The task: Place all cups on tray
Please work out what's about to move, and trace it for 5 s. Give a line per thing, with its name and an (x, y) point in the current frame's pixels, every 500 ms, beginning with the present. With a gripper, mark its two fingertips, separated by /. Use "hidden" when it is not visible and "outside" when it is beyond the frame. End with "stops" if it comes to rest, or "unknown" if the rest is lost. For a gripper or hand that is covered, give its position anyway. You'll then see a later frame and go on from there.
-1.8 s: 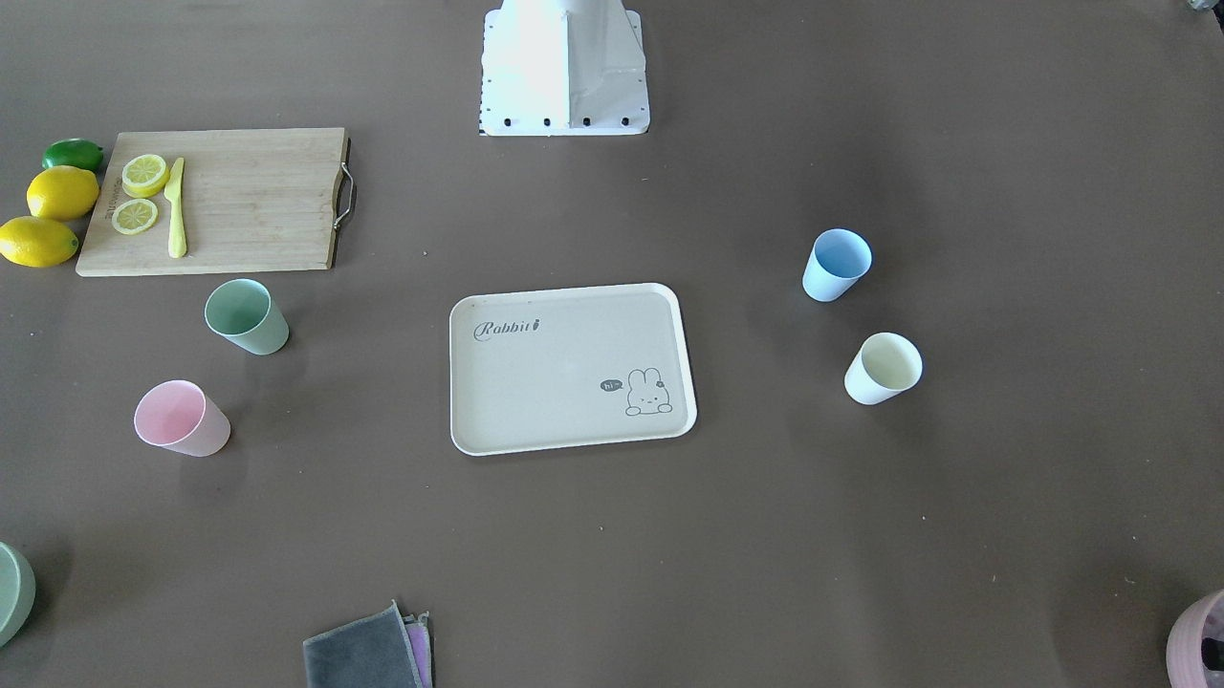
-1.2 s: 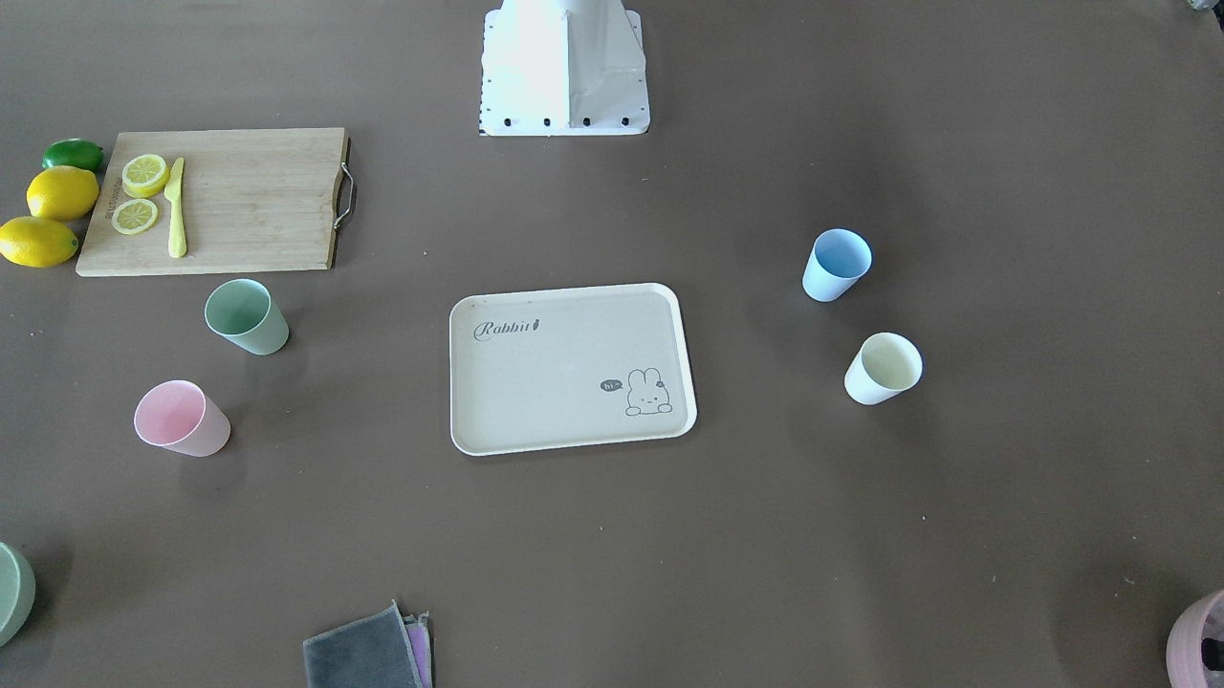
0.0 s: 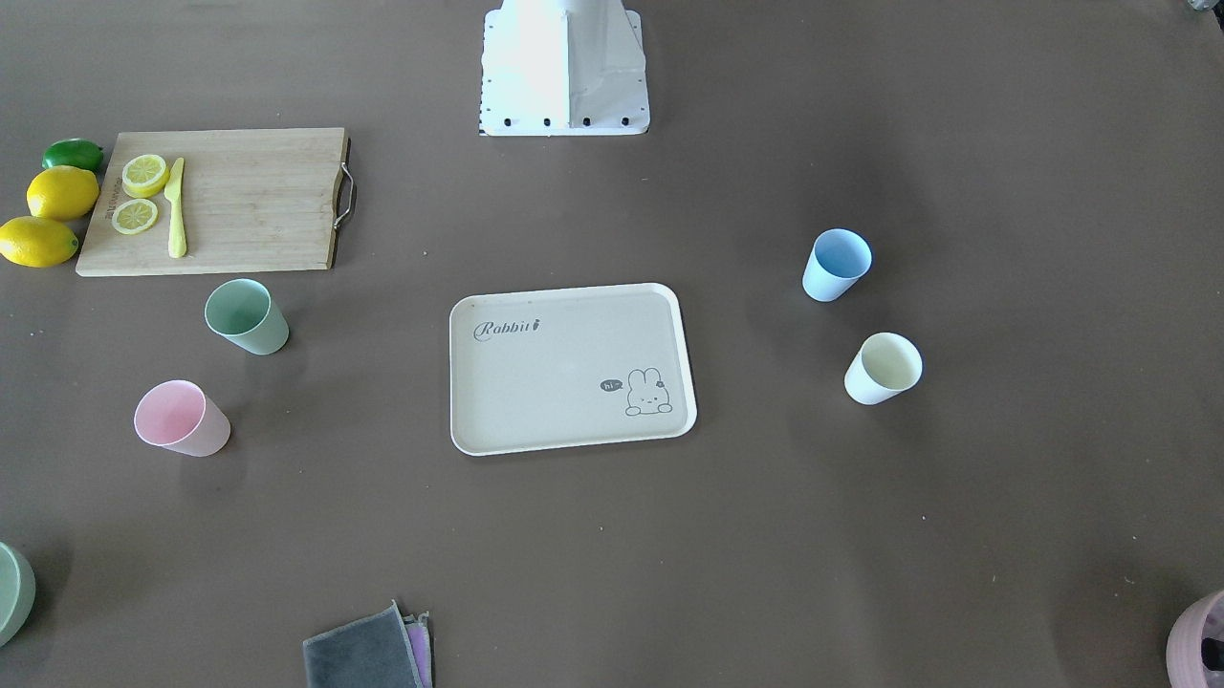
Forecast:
robot's right gripper: outside outside outside outside outside outside (122, 313)/(42, 323) (225, 302)/(151, 311) (243, 309)/(172, 316) (259, 312)/(197, 319) (253, 321)/(240, 322)

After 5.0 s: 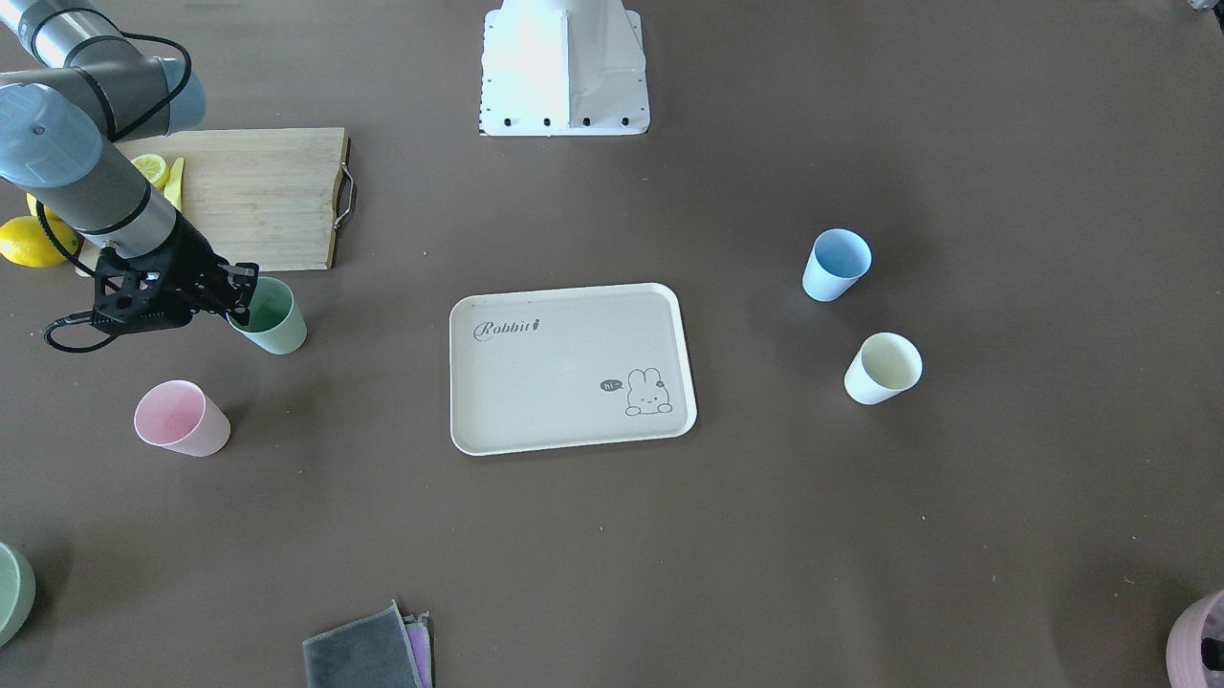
green cup: (266, 315) (334, 313) (402, 311) (445, 313) (463, 321) (482, 328) (492, 333) (493, 337) (498, 344) stops
blue cup: (838, 264) (838, 264) (838, 264) (838, 264) (838, 264) (838, 264) (838, 264) (835, 261) (827, 254) (795, 261) (726, 289)
robot's left gripper: outside outside/(1216, 311) (1106, 299)/(1040, 290) (977, 291)/(917, 283) (916, 283)/(860, 276) (893, 277)/(837, 269) (892, 272)/(837, 265) (885, 263)/(834, 256) (853, 258)/(850, 258) (833, 258)/(831, 258) (754, 282)/(752, 282)
robot's right gripper: (253, 321)/(240, 322) (298, 308)/(296, 308) (382, 302)/(379, 303) (432, 334)/(430, 334) (456, 340)/(453, 340) (469, 333)/(466, 334) (469, 338)/(467, 338) (469, 339)/(467, 339) (475, 340)/(471, 341) (506, 335)/(458, 339) (479, 351)/(403, 354)

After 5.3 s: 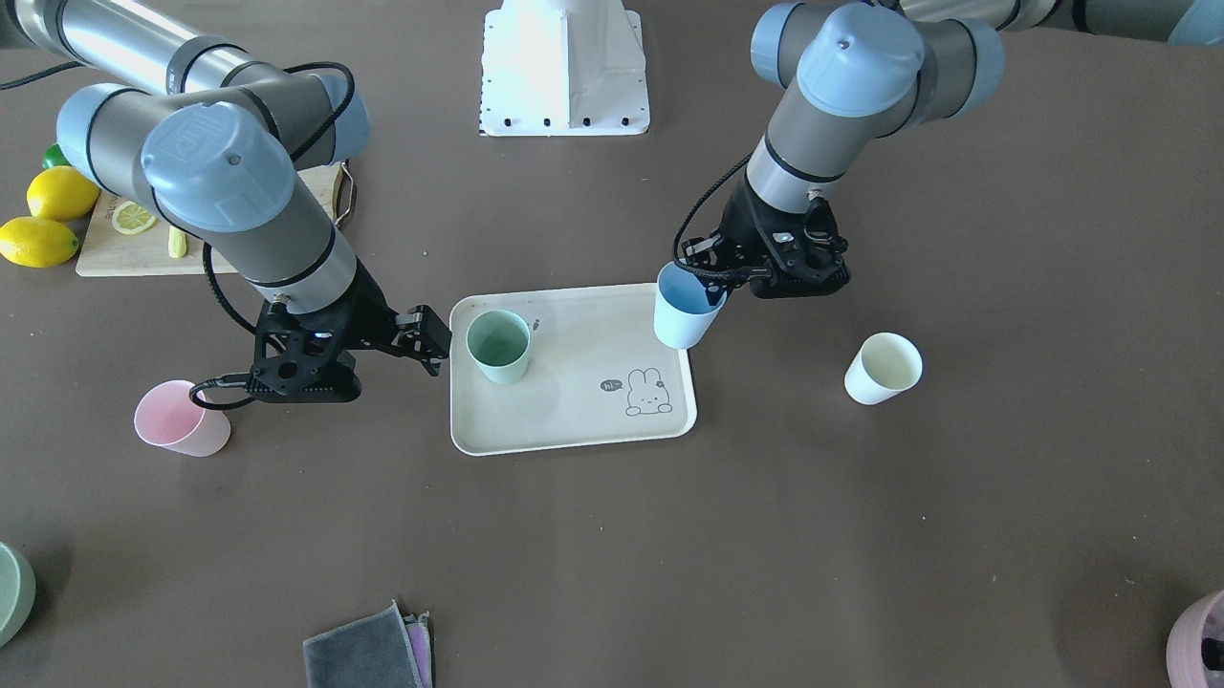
blue cup: (688, 304) (667, 305) (646, 305) (629, 306) stops
pink cup: (182, 419) (182, 419) (182, 419) (182, 419) (182, 418) (190, 410) (198, 403) (211, 394) (308, 376) (406, 358) (435, 367)
robot's left gripper: (714, 301)/(712, 301) (661, 296)/(659, 296) (653, 294)/(650, 294) (672, 293)/(630, 295) (699, 291)/(629, 293) (714, 288)/(642, 291) (737, 277)/(661, 278) (833, 303)/(752, 299) (935, 363)/(857, 353) (971, 383)/(899, 372) (977, 383)/(908, 375)
robot's right gripper: (432, 369)/(353, 371) (295, 393)/(212, 394) (190, 409)/(103, 411) (152, 419)/(64, 421) (161, 423)/(77, 426) (178, 428)/(102, 434) (179, 424)/(169, 425) (190, 404)/(187, 404) (313, 372)/(310, 372) (392, 363)/(389, 363) (412, 371)/(409, 371)

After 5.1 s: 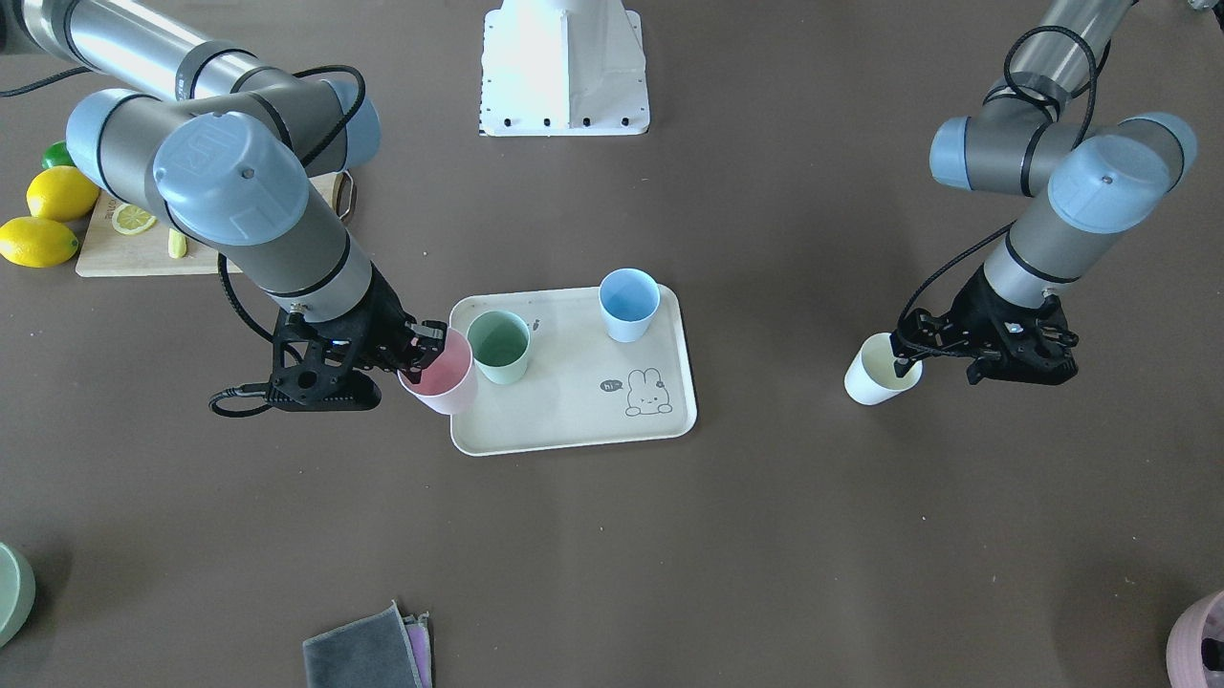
pink cup: (440, 371) (458, 376) (476, 381) (489, 388) (499, 396) stops
cream cup: (884, 369) (863, 371) (842, 372) (794, 374) (739, 374) (691, 373) (644, 371) stops
robot's left gripper: (970, 381)/(902, 374) (929, 375)/(875, 370) (876, 381)/(871, 380) (810, 387)/(807, 387) (764, 378)/(761, 378) (712, 362)/(709, 362) (665, 369)/(663, 369) (670, 375)/(652, 376) (784, 390)/(706, 381) (992, 426)/(903, 418) (1163, 422)/(1068, 417)
robot's right gripper: (417, 376)/(414, 376) (440, 385)/(437, 386) (454, 393)/(452, 393) (474, 393)/(471, 394) (480, 403)/(470, 403) (490, 416)/(427, 419) (439, 430)/(357, 434) (343, 432)/(259, 442) (254, 421)/(167, 433) (91, 430)/outside outside

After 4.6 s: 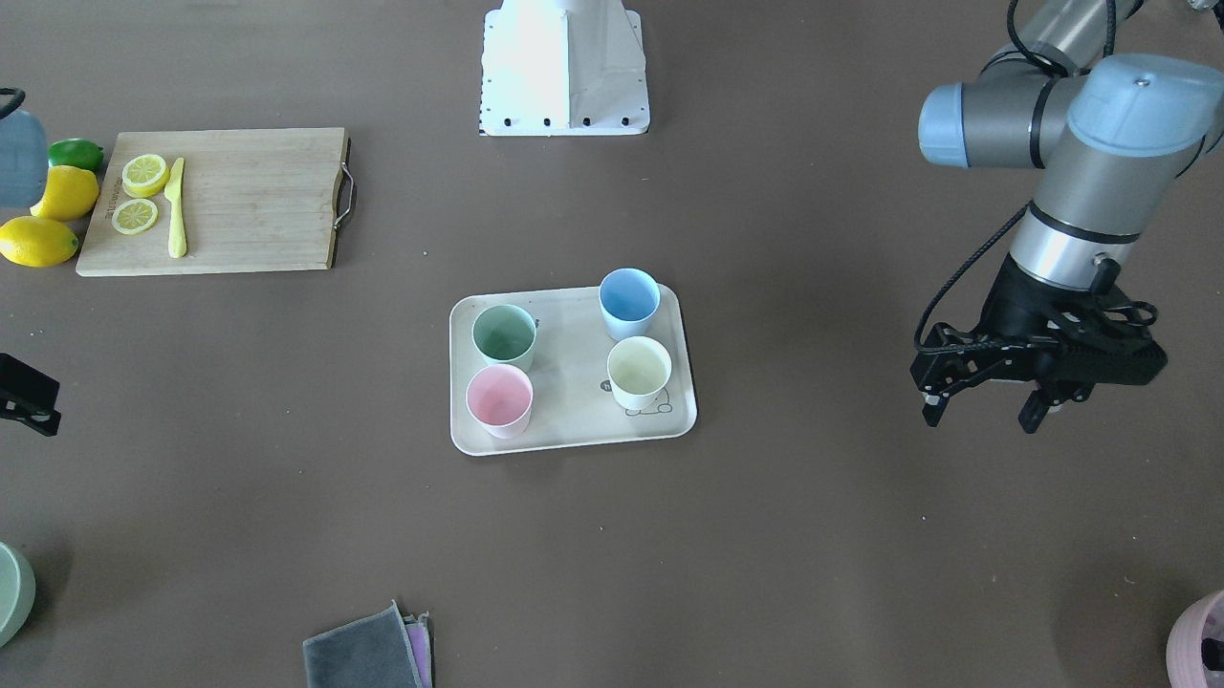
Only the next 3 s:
robot's left gripper: (1022, 430)/(931, 423) (1194, 416)/(1099, 410) outside outside outside stops
robot's right gripper: (56, 426)/outside outside outside outside stops

